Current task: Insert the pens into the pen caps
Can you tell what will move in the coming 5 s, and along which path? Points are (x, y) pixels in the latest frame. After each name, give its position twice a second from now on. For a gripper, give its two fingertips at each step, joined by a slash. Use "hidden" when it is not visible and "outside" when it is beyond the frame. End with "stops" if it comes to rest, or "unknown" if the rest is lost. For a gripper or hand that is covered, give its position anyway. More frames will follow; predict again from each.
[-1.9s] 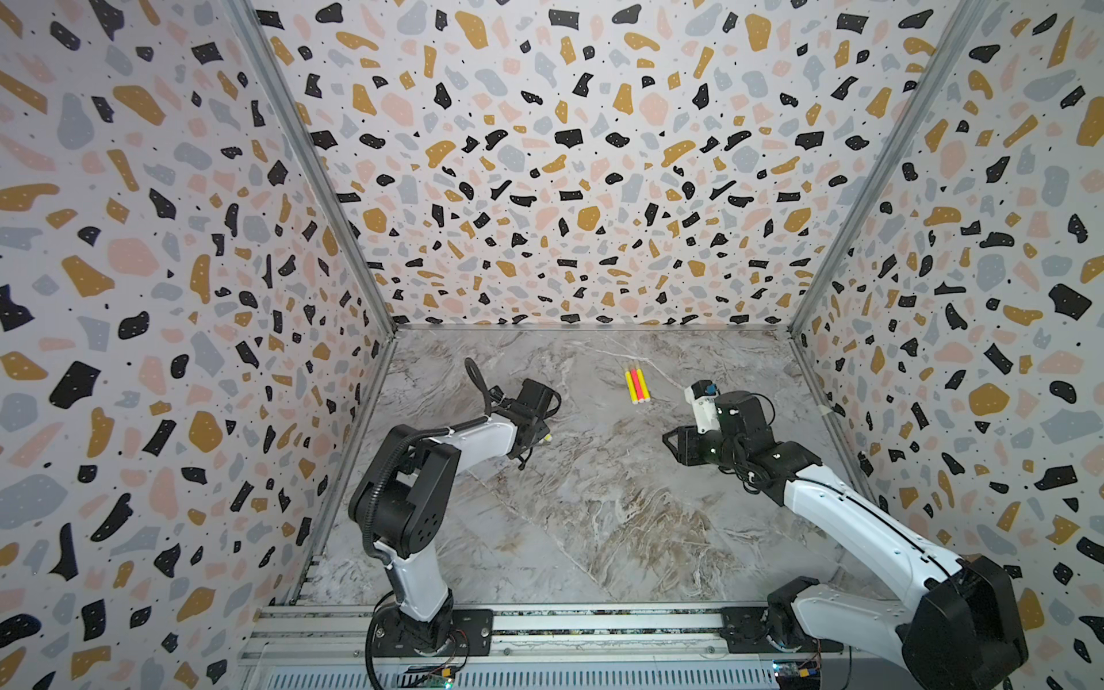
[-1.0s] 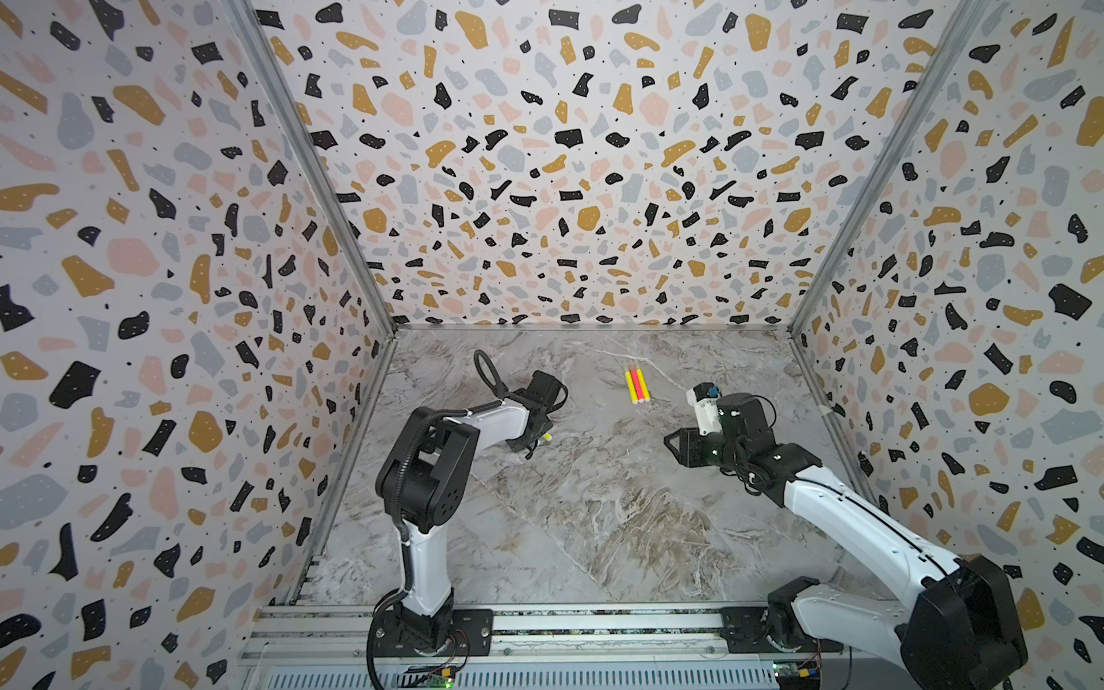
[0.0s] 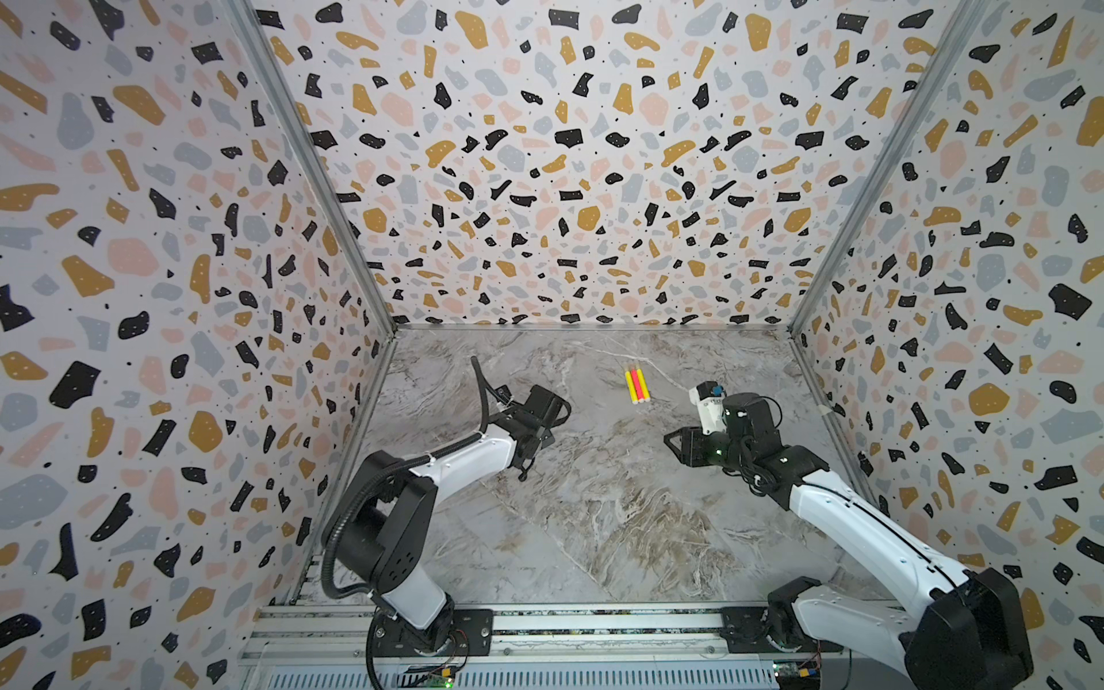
blue pen: hidden (561, 447) (597, 469) (605, 473) (611, 476) (612, 476) (612, 476) (609, 476) stops
robot's left gripper: (526, 437)/(529, 435) (562, 456)/(565, 456) (596, 473)/(599, 474) (605, 478)/(607, 480) (611, 482)/(613, 483) (613, 482)/(617, 484) (616, 485)/(619, 486) (613, 484)/(616, 486) (609, 487)/(611, 488) stops
robot's right gripper: (665, 438)/(680, 438) (652, 450)/(662, 449) (630, 455)/(635, 453) (613, 466)/(618, 463) (609, 463)/(611, 461) (608, 462)/(609, 461) (607, 461)/(608, 460) (633, 440)/(641, 439) (685, 449)/(700, 453) stops

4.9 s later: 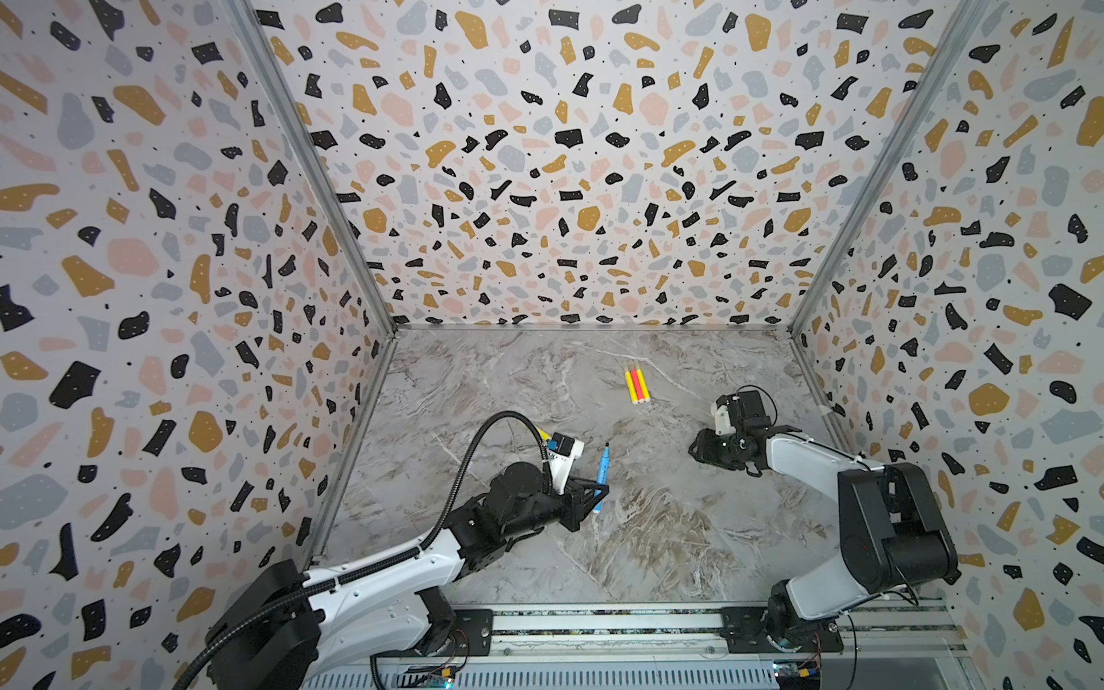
clear pen cap: (676, 459) (676, 459) (676, 459) hidden hidden hidden hidden hidden hidden hidden (652, 419)
robot's right gripper: (690, 450)/(706, 455) (689, 451)/(704, 455) (676, 450)/(691, 454) (682, 447)/(697, 450) (673, 457)/(688, 460) (672, 469)/(687, 471) (676, 457)/(692, 460) (675, 451)/(690, 454) (680, 453)/(689, 453) (680, 452)/(685, 452) (653, 418)/(657, 418)

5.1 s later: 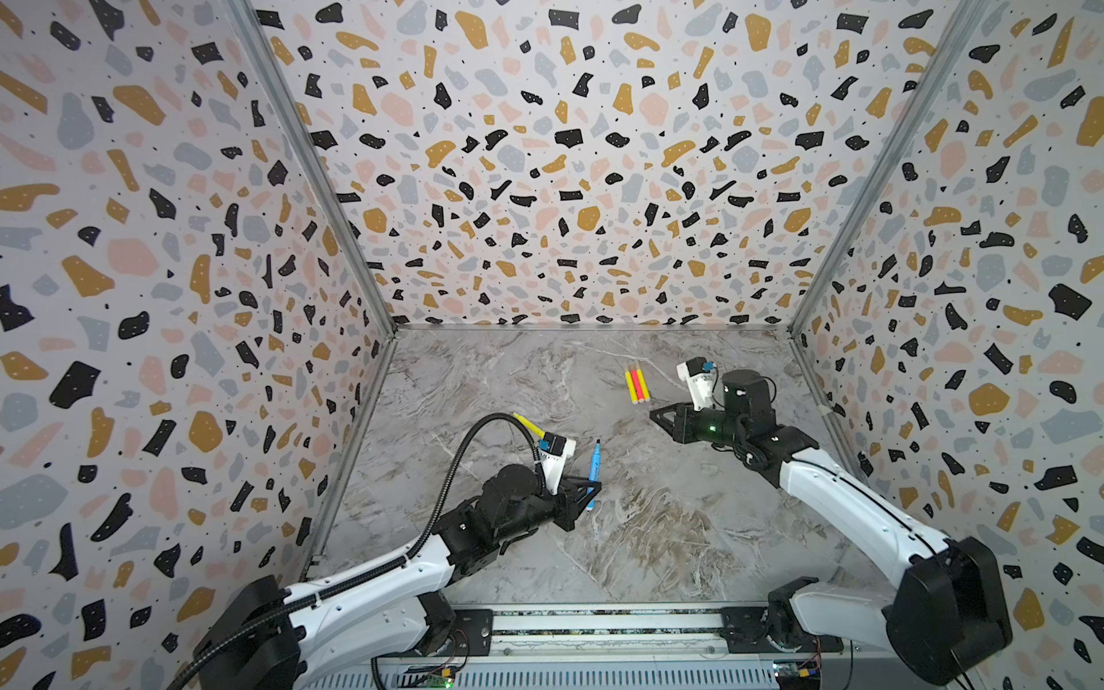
blue pen: (593, 474) (612, 483) (630, 485) (635, 485) (635, 485) (635, 485) (637, 483) (637, 483) (636, 482) (634, 480) (629, 474)
clear pen cap: (652, 419) (649, 424) (650, 426) (647, 428) (645, 429) (642, 431) (638, 435) (638, 445) (637, 444) stops
robot's left gripper: (597, 484)/(600, 486) (615, 492)/(617, 493) (635, 492)/(637, 494) (638, 493)/(641, 495) (638, 492)/(640, 494) (638, 493)/(641, 495) (640, 490)/(643, 492) (638, 490)/(641, 491) (639, 491)/(642, 492) (638, 485)/(641, 486) (632, 481)/(635, 483)
robot's right gripper: (651, 415)/(655, 415) (649, 416)/(651, 416) (651, 418)/(652, 417) (647, 420)/(648, 420) (646, 419)/(647, 419) (642, 423)/(642, 423) (637, 426)/(638, 426) (638, 437)/(639, 436) (638, 443)/(638, 442) (638, 452)/(642, 448) (645, 422)/(651, 416)

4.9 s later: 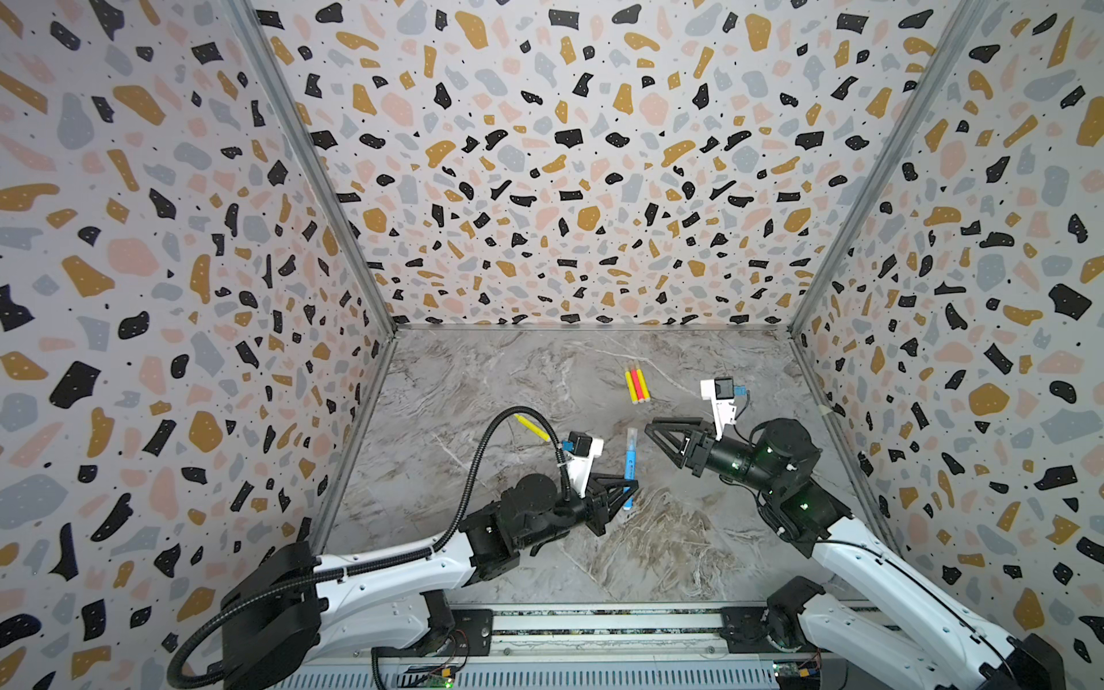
blue pen: (630, 474) (628, 474) (628, 479) (628, 490) (626, 499) (620, 498) (607, 473) (598, 456) (599, 459) (600, 459) (612, 438)
clear pen cap: (631, 438) (630, 436) (630, 443) (631, 456) (629, 466) (626, 466) (611, 439) (598, 420) (599, 423) (599, 423) (612, 406)
robot's left gripper: (633, 481)/(635, 483) (632, 481)/(634, 483) (631, 483)/(634, 485) (630, 491)/(633, 493) (629, 503)/(631, 505) (621, 501)/(623, 503) (611, 480)/(613, 482) (600, 461)/(602, 462) (604, 465)/(607, 467) (603, 464)/(606, 466) (589, 463)/(598, 467)
robot's right gripper: (646, 428)/(652, 423) (625, 423)/(631, 417) (616, 428)/(620, 425) (618, 442)/(620, 440) (615, 457)/(618, 455) (614, 455)/(616, 453) (609, 462)/(615, 457) (613, 449)/(622, 440) (595, 450)/(602, 445) (596, 451)/(598, 449) (610, 429)/(613, 428)

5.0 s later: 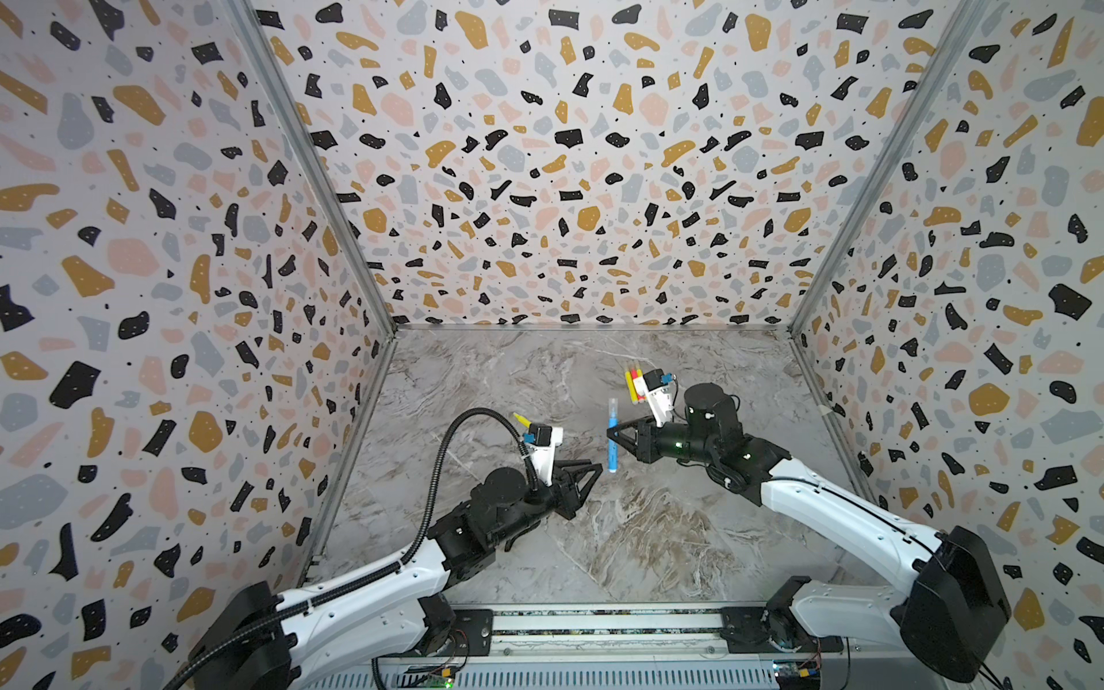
blue pen: (612, 440) (612, 417) (617, 406) (622, 395) stops
clear pen cap: (612, 407) (611, 392) hidden hidden hidden hidden hidden (621, 369) stops
robot's left gripper: (591, 463)/(600, 467) (566, 472)/(576, 474) (555, 473)/(566, 474) (553, 473)/(564, 474) (553, 473)/(564, 474) (550, 474)/(562, 475) (530, 447)/(547, 443) (523, 436)/(540, 425) (528, 434)/(541, 423) stops
robot's right gripper: (608, 432)/(612, 431) (608, 409)/(612, 409) (598, 390)/(602, 389) (611, 383)/(615, 382) (614, 378)/(625, 374) (605, 379)/(616, 375) (622, 380)/(636, 377) (647, 411)/(661, 408) (655, 424)/(669, 422) stops

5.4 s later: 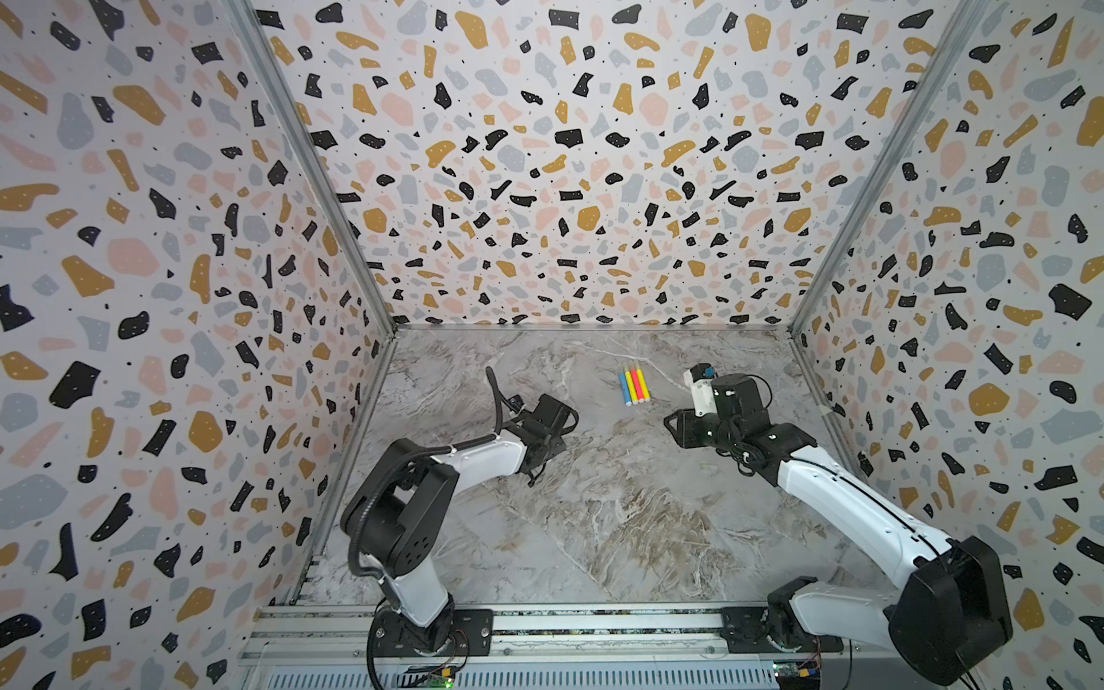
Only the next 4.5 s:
robot's left gripper: (541, 444)/(544, 442) (589, 458)/(591, 458) (615, 467)/(617, 467) (624, 470)/(626, 470) (625, 472)/(628, 474) (628, 475)/(634, 477) (631, 475)/(633, 476) (622, 475)/(625, 475) (608, 481)/(611, 482) (604, 480)/(607, 481)
robot's right gripper: (665, 420)/(678, 420) (646, 449)/(655, 448) (626, 454)/(631, 450) (618, 452)/(622, 449) (617, 452)/(619, 451) (616, 451)/(618, 450) (616, 452)/(618, 450) (664, 438)/(675, 440) (694, 471)/(712, 481) (699, 469)/(715, 481)

